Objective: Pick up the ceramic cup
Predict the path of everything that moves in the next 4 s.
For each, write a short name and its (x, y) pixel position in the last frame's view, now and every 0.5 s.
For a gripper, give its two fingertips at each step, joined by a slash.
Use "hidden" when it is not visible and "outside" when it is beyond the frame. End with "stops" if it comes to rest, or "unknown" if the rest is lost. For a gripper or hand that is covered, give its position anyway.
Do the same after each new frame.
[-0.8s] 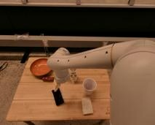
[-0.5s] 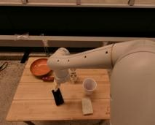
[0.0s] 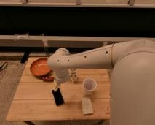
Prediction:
robot's right gripper: (55, 91)/(71, 83) (55, 91)/(71, 83) (55, 91)/(71, 83) (55, 91)/(71, 83) (63, 88)/(80, 82) (70, 88)/(87, 84) (72, 90)/(88, 86) (77, 90)/(86, 88) (84, 88)/(86, 88)

